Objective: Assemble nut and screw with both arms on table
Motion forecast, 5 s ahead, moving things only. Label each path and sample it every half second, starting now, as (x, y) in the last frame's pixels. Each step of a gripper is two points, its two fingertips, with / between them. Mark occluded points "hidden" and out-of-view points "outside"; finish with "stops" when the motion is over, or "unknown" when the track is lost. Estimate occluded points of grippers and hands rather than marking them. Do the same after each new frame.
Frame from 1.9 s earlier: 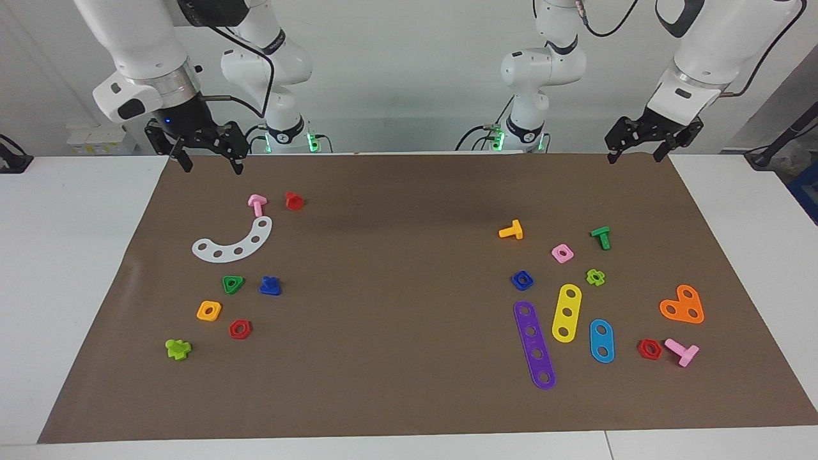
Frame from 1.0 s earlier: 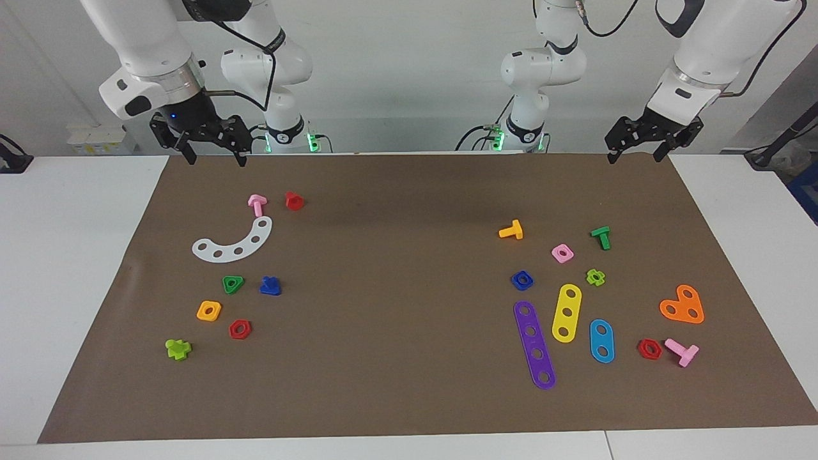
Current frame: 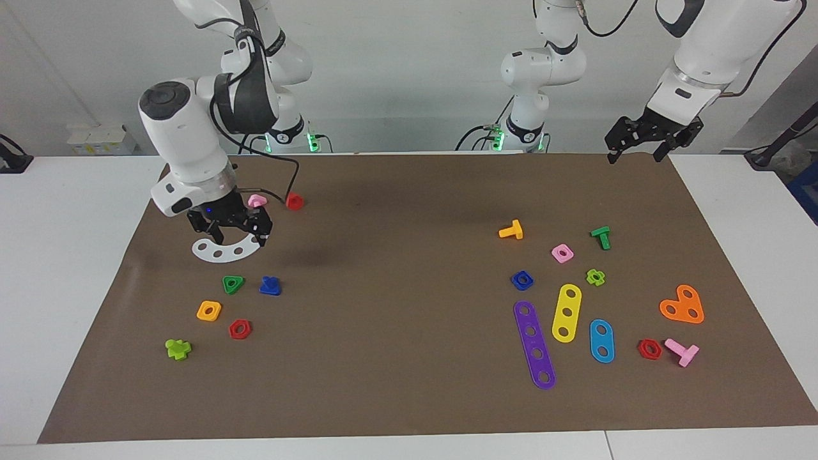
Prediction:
blue plastic screw: (270, 286) (270, 286) (270, 286) (277, 286) (284, 285) (336, 274) (379, 262) (388, 264) stops
blue square nut: (521, 280) (521, 280) (521, 280) (521, 280) (521, 280) (521, 280) (523, 281) (524, 282) (522, 286) (481, 287) (399, 262)
robot's left gripper: (615, 159)/(657, 157) (615, 159)/(657, 157) (599, 162)/(643, 161) (568, 200)/(607, 195) (529, 266)/(560, 257) (513, 279)/(537, 266) (510, 282)/(533, 270) (515, 286)/(529, 277) (515, 288)/(529, 281) (444, 283)/(461, 280) (388, 263)/(406, 263)
robot's right gripper: (222, 242)/(261, 244) (238, 284)/(273, 286) (249, 288)/(280, 289) (258, 288)/(279, 289) (278, 284)/(285, 284) (327, 275)/(334, 276) (376, 258)/(383, 260) (378, 260)/(394, 263) (336, 247)/(371, 256) (238, 227)/(278, 233) (181, 192)/(225, 195)

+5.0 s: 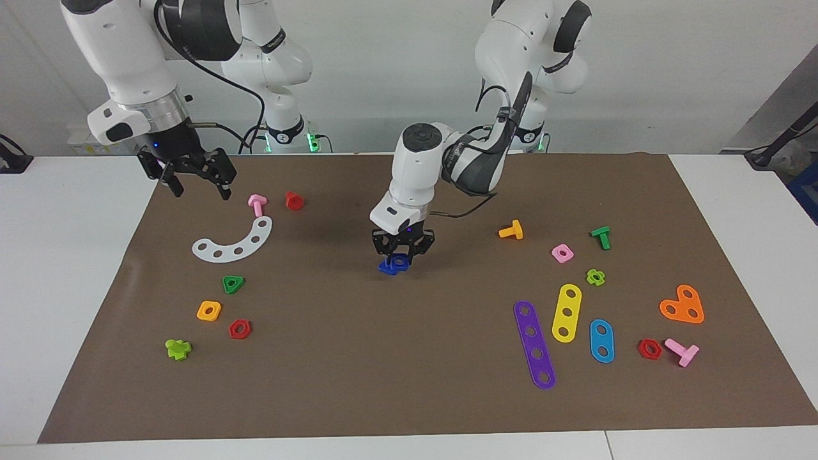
robot's right gripper: (183, 195)/(227, 198) (175, 175)/(222, 177) (182, 176)/(230, 177) stops

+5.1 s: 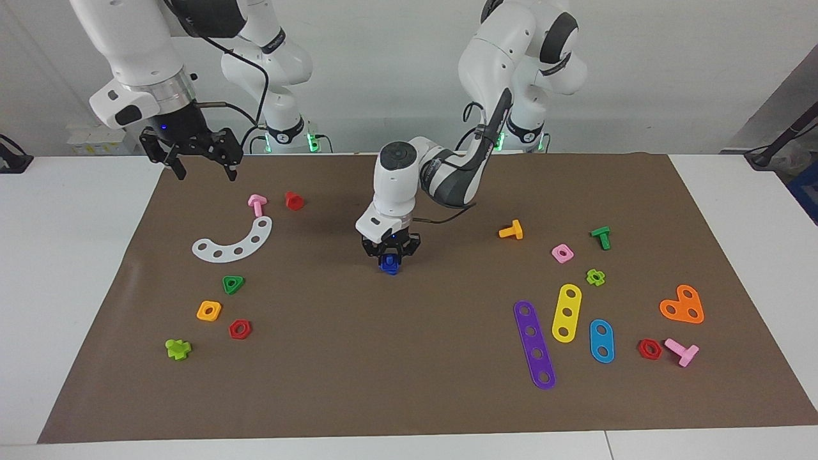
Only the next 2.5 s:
robot's left gripper: (381, 262)/(398, 261) (376, 261)/(411, 259) (493, 238)/(534, 231) (601, 188)/(645, 183) (601, 185)/(645, 180) unknown

